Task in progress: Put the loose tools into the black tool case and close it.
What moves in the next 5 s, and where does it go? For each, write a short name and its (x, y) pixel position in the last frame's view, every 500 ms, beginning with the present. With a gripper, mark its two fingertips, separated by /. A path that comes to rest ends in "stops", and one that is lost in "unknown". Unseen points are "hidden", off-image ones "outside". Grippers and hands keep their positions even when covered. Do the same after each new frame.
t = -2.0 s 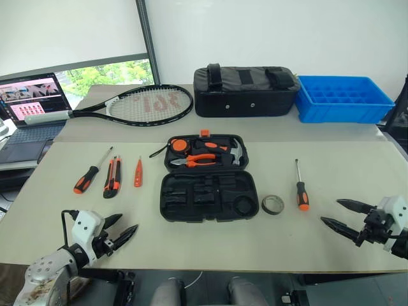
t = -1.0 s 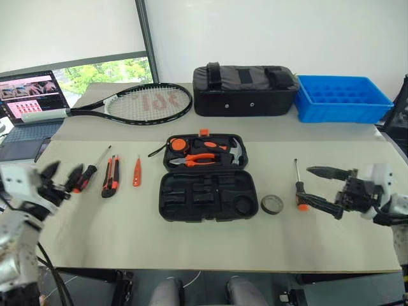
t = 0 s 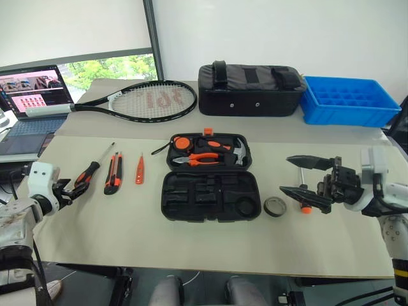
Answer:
black and orange Phillips screwdriver: (91, 173) (92, 164) (93, 154) (157, 148) (187, 169) (196, 176) stops
left gripper: (71, 180)/(89, 184) (77, 172)/(91, 176) (83, 165)/(92, 168) (148, 151)/(151, 159) (177, 168)/(178, 174) (191, 168)/(191, 174) (203, 156)/(204, 161) (208, 163)/(209, 167) (207, 163)/(208, 167) (200, 157)/(201, 162) (197, 158)/(195, 183)
right gripper: (286, 159)/(279, 187) (288, 158)/(281, 187) (291, 157)/(283, 186) (306, 162)/(297, 190) (322, 172)/(309, 200) (327, 175)/(313, 202) (325, 173)/(310, 200) (327, 175)/(309, 198) (330, 179)/(308, 196) (332, 185)/(309, 196) (315, 189)/(301, 194)

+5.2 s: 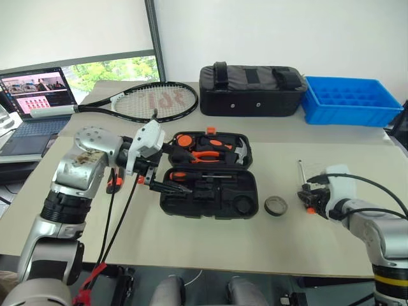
black and orange flathead screwdriver: (306, 189) (275, 168) (235, 170) (220, 180) (218, 184) (218, 184) (218, 185) (219, 185) (221, 185) stops
orange voltage tester pen: (139, 171) (139, 171) (139, 171) (139, 171) (139, 171) (139, 171) (139, 171) (140, 170) (141, 169) (151, 171) (173, 178)
left gripper: (196, 158)/(192, 192) (171, 163)/(174, 193) (152, 169)/(160, 198) (150, 171)/(159, 200) (154, 168)/(163, 197) (153, 167)/(162, 195) (150, 167)/(160, 195) (141, 167)/(154, 186) (135, 169)/(149, 176) (144, 173)/(152, 176) (165, 179)/(170, 183)
right gripper: (308, 191)/(298, 194) (280, 167)/(275, 172) (240, 167)/(237, 173) (227, 166)/(224, 178) (228, 152)/(223, 173) (219, 165)/(217, 175) (218, 175)/(216, 181) (231, 168)/(229, 177) (258, 154)/(255, 174) (276, 148)/(273, 174) (286, 151)/(283, 177)

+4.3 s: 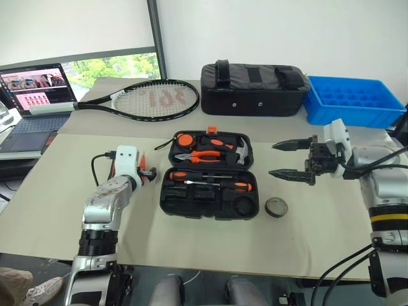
orange voltage tester pen: (142, 168) (164, 175) (186, 182) (193, 187) (192, 187) stops
left gripper: (136, 171)/(145, 173) (157, 176)/(163, 180) (177, 182)/(180, 187) (185, 186)/(186, 192) (185, 185)/(185, 192) (189, 181)/(188, 188) (201, 170)/(199, 177) (193, 185)/(191, 190) (186, 168)/(189, 177) (119, 171)/(138, 171) (110, 176)/(126, 175)
right gripper: (272, 147)/(268, 172) (282, 150)/(279, 176) (292, 152)/(289, 179) (298, 155)/(296, 182) (300, 156)/(297, 184) (300, 157)/(297, 185) (300, 157)/(297, 185) (300, 157)/(297, 185) (300, 157)/(297, 186) (291, 151)/(290, 179) (289, 148)/(289, 176)

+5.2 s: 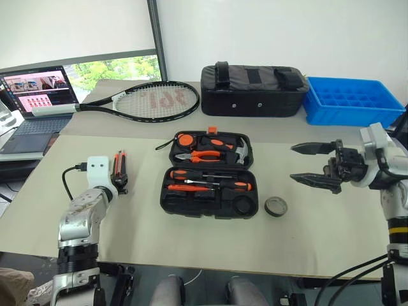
orange and black utility knife: (118, 172) (152, 186) (187, 199) (196, 203) stops
roll of black tape: (275, 205) (275, 205) (275, 205) (275, 205) (275, 205) (275, 205) (275, 205) (275, 205) (265, 204) (253, 202) (245, 204)
left gripper: (112, 177)/(126, 175) (142, 187)/(150, 191) (173, 198)/(174, 207) (188, 187)/(186, 209) (197, 189)/(194, 203) (201, 197)/(199, 200) (202, 196)/(201, 199) (202, 180)/(194, 207) (197, 178)/(189, 210) (190, 180)/(185, 212) (181, 168)/(180, 196)
right gripper: (291, 148)/(289, 175) (297, 156)/(296, 185) (303, 164)/(302, 194) (305, 166)/(303, 196) (304, 165)/(303, 195) (302, 165)/(301, 194) (291, 182)/(289, 212) (278, 199)/(276, 223) (265, 204)/(263, 220) (251, 206)/(249, 213) (248, 186)/(244, 200)

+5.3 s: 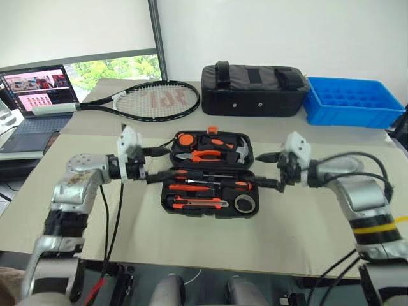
black and orange Phillips screwdriver: (196, 176) (196, 176) (198, 177) (201, 178) (204, 177) (208, 173) (208, 173) hidden hidden hidden hidden
black and orange flathead screwdriver: (222, 185) (222, 185) (224, 185) (226, 185) (229, 183) (235, 179) (234, 180) hidden hidden hidden hidden
orange voltage tester pen: (190, 187) (190, 187) (192, 189) (193, 191) (196, 189) (201, 182) (202, 186) hidden hidden hidden hidden
orange and black utility knife: (198, 203) (198, 203) (200, 205) (202, 207) (205, 203) (208, 193) (209, 201) hidden hidden hidden hidden
roll of black tape: (245, 204) (245, 204) (247, 204) (250, 204) (254, 200) (261, 193) (259, 199) hidden hidden hidden hidden
black tool case with orange latch: (209, 177) (211, 175) (212, 173) (214, 172) (218, 168) (225, 166) (226, 178) (222, 185) (220, 180) (212, 168) (212, 168)
left gripper: (171, 151)/(178, 173) (177, 152)/(178, 157) (174, 149)/(176, 153) (172, 145)/(173, 149) (173, 144)/(174, 149) (176, 147)/(176, 152) (173, 161)/(174, 166) (159, 179)/(158, 198) (156, 138)/(165, 156) (205, 137)/(207, 159) (221, 152)/(224, 171)
right gripper: (255, 159)/(245, 179) (245, 156)/(244, 159) (249, 153)/(248, 156) (252, 150)/(252, 154) (259, 150)/(258, 154) (269, 155)/(268, 159) (269, 157)/(267, 162) (294, 200)/(290, 215) (262, 205)/(259, 220) (256, 171)/(246, 182) (239, 190)/(237, 193)

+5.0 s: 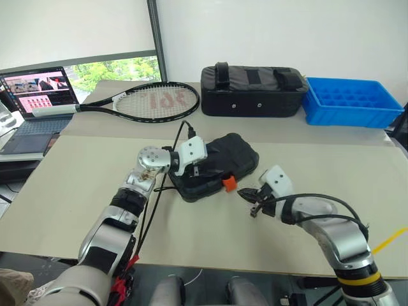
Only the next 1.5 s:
left gripper: (221, 152)/(224, 171) (219, 152)/(223, 171) (199, 147)/(208, 166) (144, 178)/(156, 190)
right gripper: (239, 190)/(237, 193) (228, 186)/(227, 189) (245, 184)/(241, 187) (296, 179)/(282, 196)

